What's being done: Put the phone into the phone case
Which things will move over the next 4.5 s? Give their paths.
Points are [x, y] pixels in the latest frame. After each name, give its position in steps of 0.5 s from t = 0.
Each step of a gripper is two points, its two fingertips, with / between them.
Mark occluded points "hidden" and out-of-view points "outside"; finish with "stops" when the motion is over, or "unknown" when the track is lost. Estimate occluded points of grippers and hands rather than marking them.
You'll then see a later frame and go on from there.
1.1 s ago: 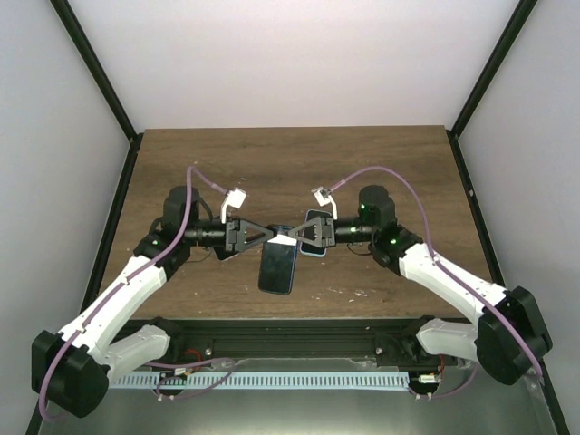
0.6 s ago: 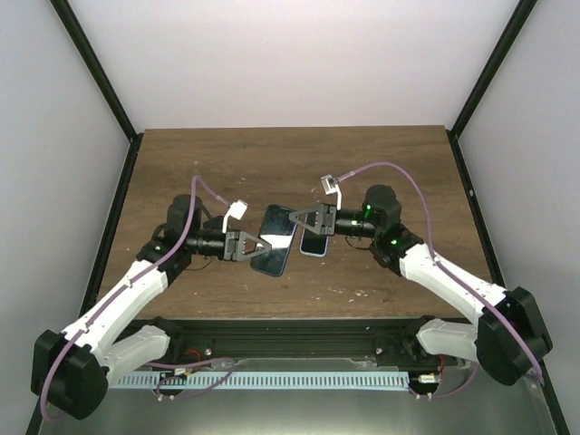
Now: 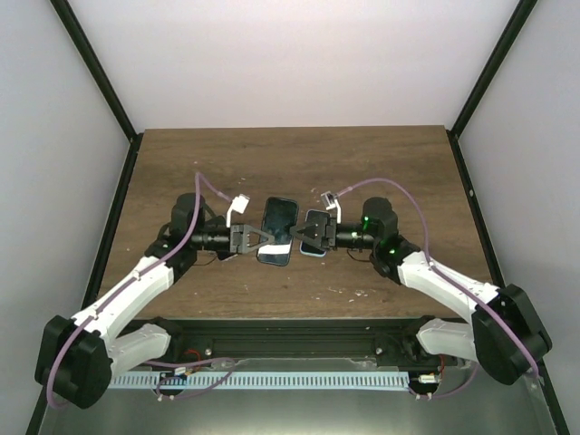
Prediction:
phone in black case: [277, 231] [277, 221] [276, 216] [274, 220] [271, 228] [270, 228] stops
robot's left gripper: [273, 239]/[274, 239] [274, 226]/[275, 226] [271, 223]/[272, 223] [270, 225]/[271, 225] [268, 235]/[270, 234] [271, 233]/[273, 232] [258, 232]/[265, 227] [244, 227]/[261, 219] [211, 200]/[237, 195] [178, 217]/[205, 218]
robot's right gripper: [291, 230]/[296, 234] [282, 243]/[285, 247] [282, 245]/[283, 246] [282, 244]/[284, 247] [289, 233]/[300, 239] [295, 233]/[307, 239] [299, 231]/[313, 237] [310, 224]/[329, 229] [339, 202]/[366, 207] [350, 202]/[378, 207]

